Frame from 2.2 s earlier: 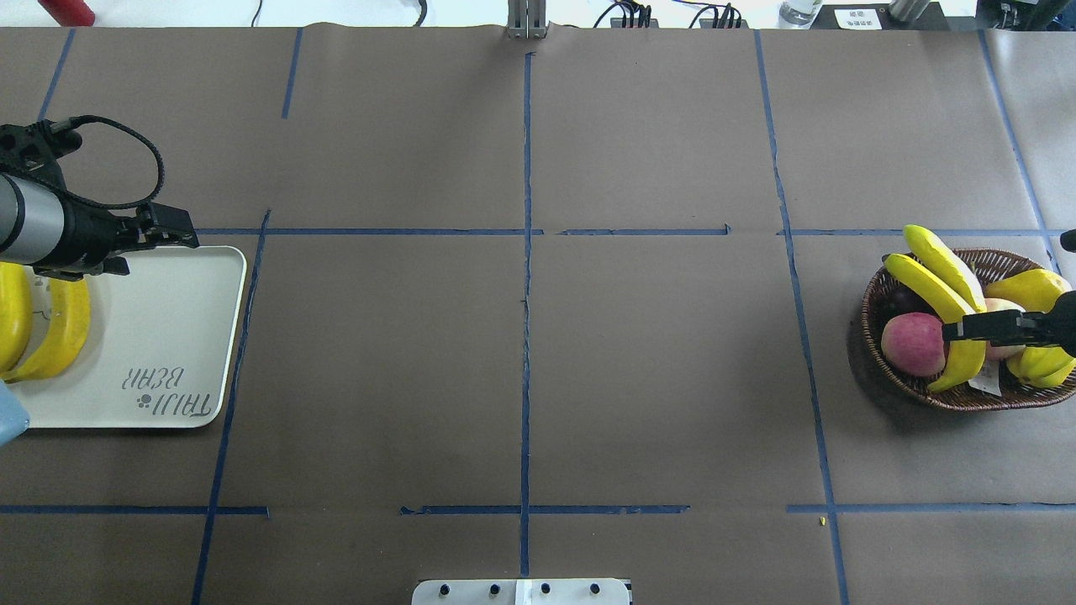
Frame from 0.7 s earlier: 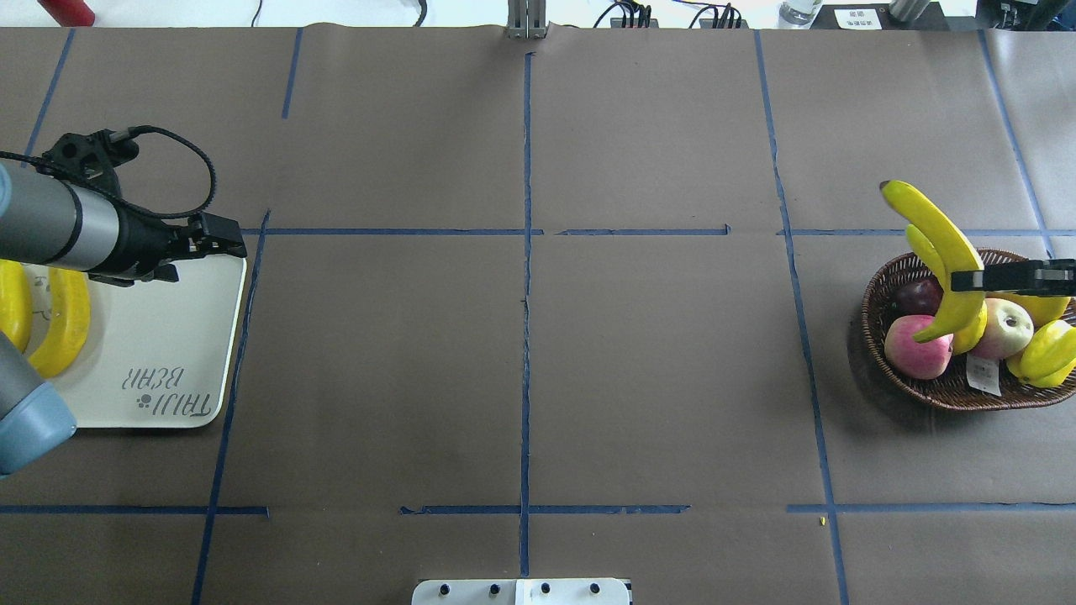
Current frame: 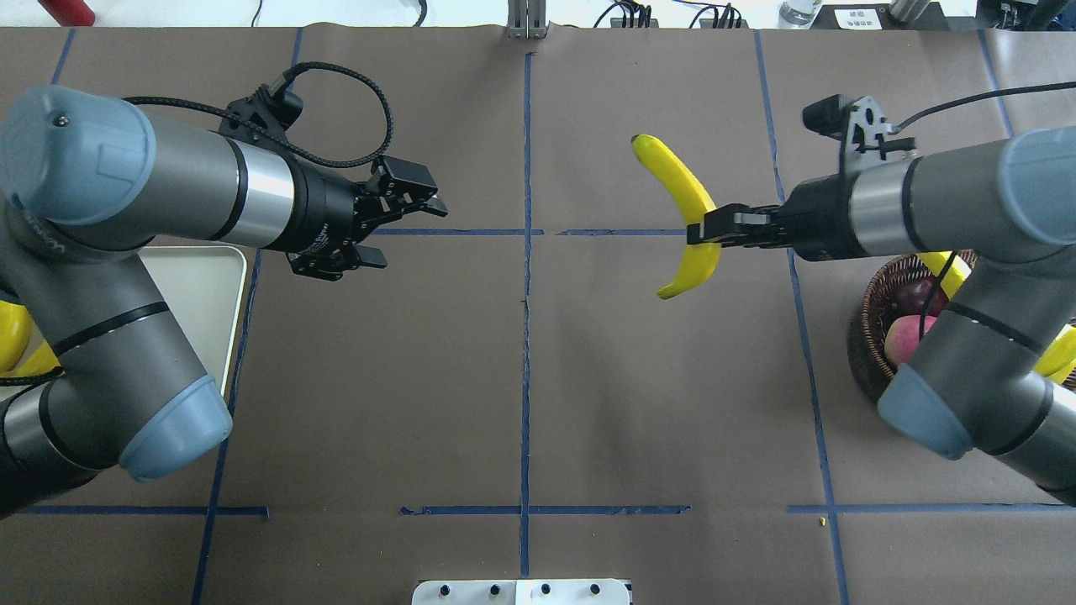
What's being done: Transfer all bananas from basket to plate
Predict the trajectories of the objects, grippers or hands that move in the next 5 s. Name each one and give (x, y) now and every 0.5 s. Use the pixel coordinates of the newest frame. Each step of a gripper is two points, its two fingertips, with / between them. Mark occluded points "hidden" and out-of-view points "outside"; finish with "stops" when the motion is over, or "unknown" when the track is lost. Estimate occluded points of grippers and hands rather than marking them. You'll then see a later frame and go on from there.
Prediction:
smooth yellow banana: (689, 213) (569, 232) (539, 263) (538, 272) (537, 272) (520, 269) (396, 249) (282, 253) (203, 278) (124, 302) (104, 312)
robot's left gripper: (382, 257)/(438, 211) (450, 251)/(505, 198) (478, 242)/(532, 188) (497, 259)/(550, 210) (521, 245)/(540, 228) (513, 239)/(531, 222) (408, 225)/(427, 212) (211, 236)/(233, 230) (123, 280)/(145, 274) (98, 285)/(121, 279) (89, 278)/(136, 267)
robot's right gripper: (689, 236)/(711, 239) (556, 264)/(582, 267) (530, 288)/(557, 290) (530, 293)/(557, 295) (526, 300)/(560, 302) (516, 306)/(584, 310) (545, 320)/(613, 322) (569, 316)/(635, 319) (574, 309)/(640, 313) (581, 306)/(647, 311) (606, 293)/(670, 299)

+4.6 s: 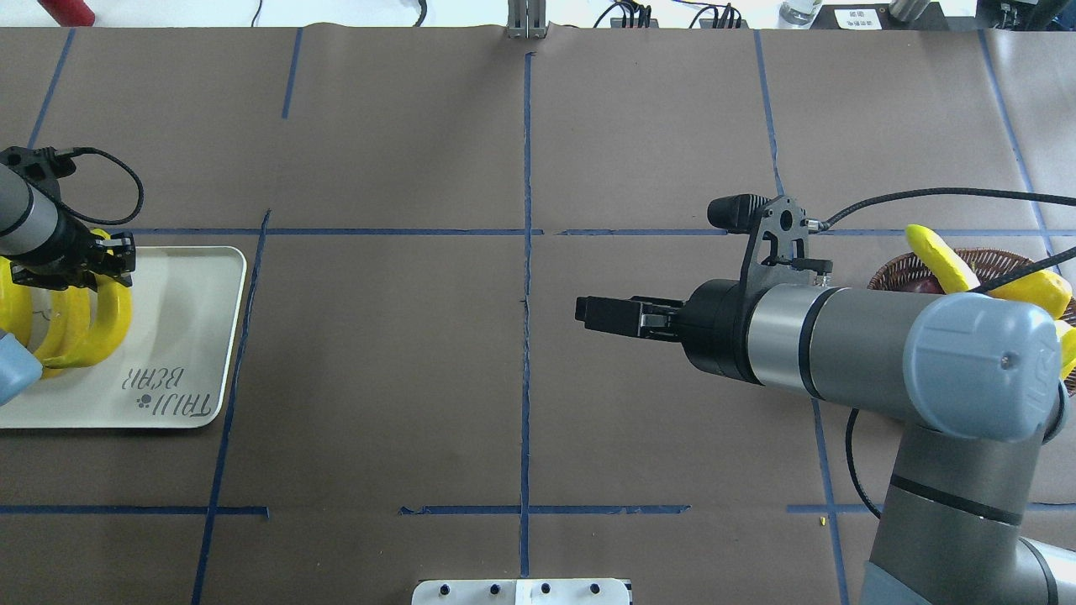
bright yellow banana: (955, 286) (955, 286) (955, 286) (955, 286) (955, 286) (955, 286) (955, 286) (994, 251) (954, 204) (781, 189) (602, 242)
robot's left gripper: (96, 284)/(119, 278) (86, 274)/(146, 260) (150, 248)/(214, 226) (242, 262)/(303, 233) (268, 280)/(330, 252) (269, 281)/(330, 254) (269, 281)/(330, 254) (268, 281)/(329, 254) (282, 276)/(343, 248) (344, 251)/(401, 213) (395, 233)/(448, 186)
robot's right gripper: (583, 304)/(648, 309) (626, 287)/(689, 294) (808, 271)/(868, 270) (970, 272)/(1023, 262) (980, 295)/(1030, 283) (947, 306)/(995, 293) (951, 306)/(976, 299) (986, 281)/(1004, 275) (990, 228)/(1008, 224) (766, 210)/(788, 213) (585, 273)/(609, 275)

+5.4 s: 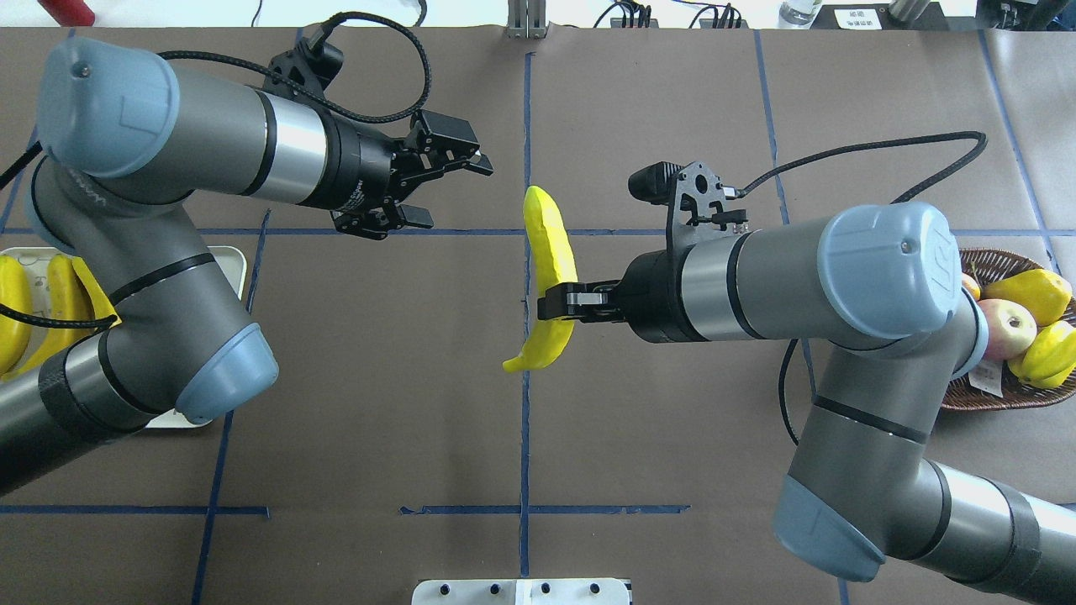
bright yellow banana: (548, 281) (532, 301) (530, 311) (531, 307) (526, 295) (458, 243) (354, 219) (220, 256) (143, 297) (148, 308) (153, 319)
robot's left gripper: (432, 219)/(486, 171) (478, 257)/(535, 213) (503, 282)/(557, 245) (531, 280)/(553, 265) (527, 273)/(549, 258) (459, 210)/(478, 194) (288, 198)/(308, 186) (158, 254)/(181, 245) (144, 272)/(167, 263) (145, 292)/(188, 277) (134, 281)/(200, 259)
robot's right gripper: (541, 309)/(567, 310) (523, 329)/(548, 328) (519, 332)/(545, 332) (516, 334)/(544, 334) (501, 332)/(568, 334) (504, 329)/(572, 331) (527, 316)/(594, 319) (672, 236)/(743, 237) (831, 206)/(900, 188) (893, 195)/(959, 177) (967, 196)/(1030, 179)

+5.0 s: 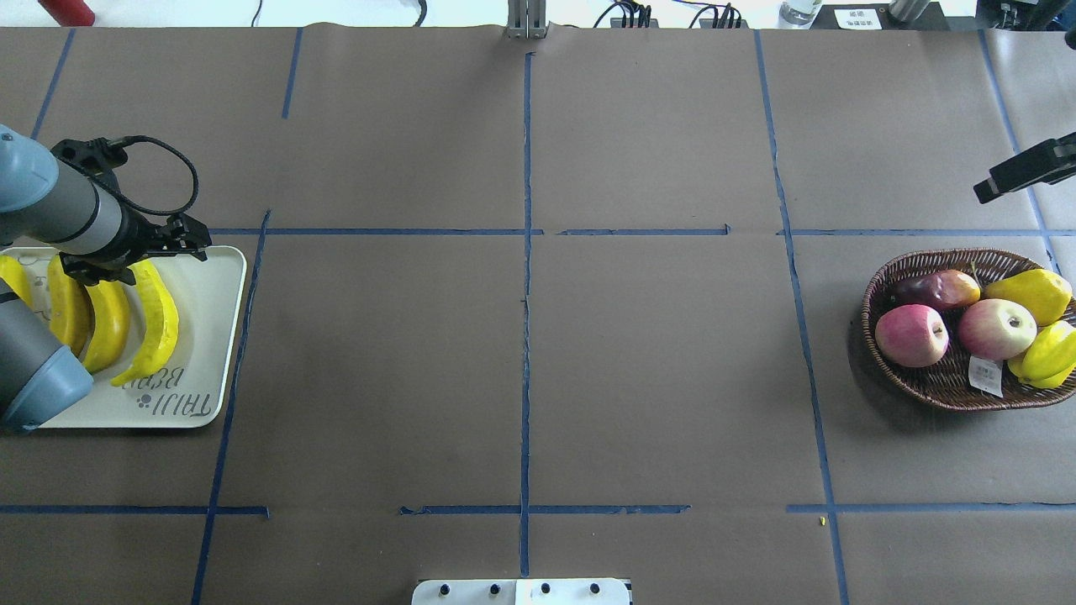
robot's left gripper: (134, 279)/(200, 258) (77, 228)/(149, 218) outside outside outside outside outside outside outside stops
robot's right gripper: (974, 197)/(1037, 179) outside outside outside outside outside outside outside outside stops

